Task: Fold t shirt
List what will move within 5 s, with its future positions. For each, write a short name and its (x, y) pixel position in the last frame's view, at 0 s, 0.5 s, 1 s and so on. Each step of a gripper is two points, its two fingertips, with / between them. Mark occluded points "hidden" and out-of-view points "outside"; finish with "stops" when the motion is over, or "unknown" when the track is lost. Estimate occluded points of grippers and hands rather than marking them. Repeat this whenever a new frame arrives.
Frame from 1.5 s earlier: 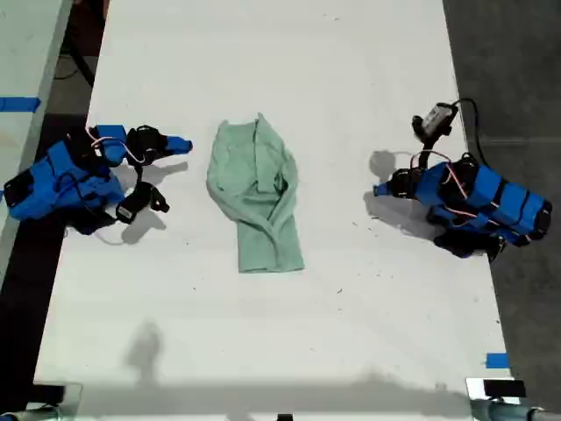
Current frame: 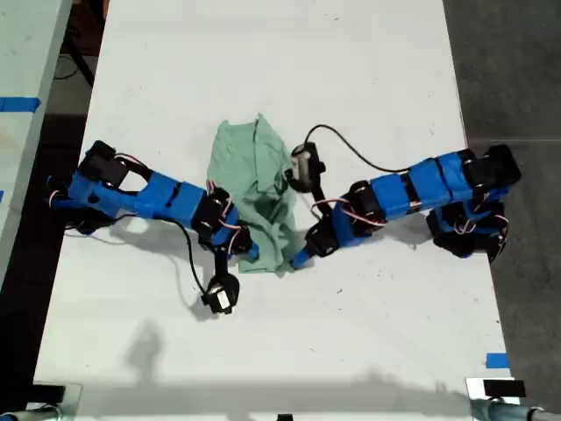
robot's left gripper: (235, 252)/(251, 253) (239, 265)/(253, 266) (249, 265)/(250, 265) (251, 278)/(252, 278) (230, 265)/(231, 265) (228, 168)/(235, 167) (167, 87)/(171, 78) (192, 154)/(192, 154) (191, 165)/(192, 164) stops
robot's right gripper: (313, 243)/(299, 251) (309, 254)/(294, 264) (300, 253)/(288, 259) (289, 275)/(288, 275) (276, 252)/(275, 252) (284, 161)/(274, 162) (361, 102)/(346, 99) (381, 178)/(381, 178) (377, 192)/(376, 192) stops

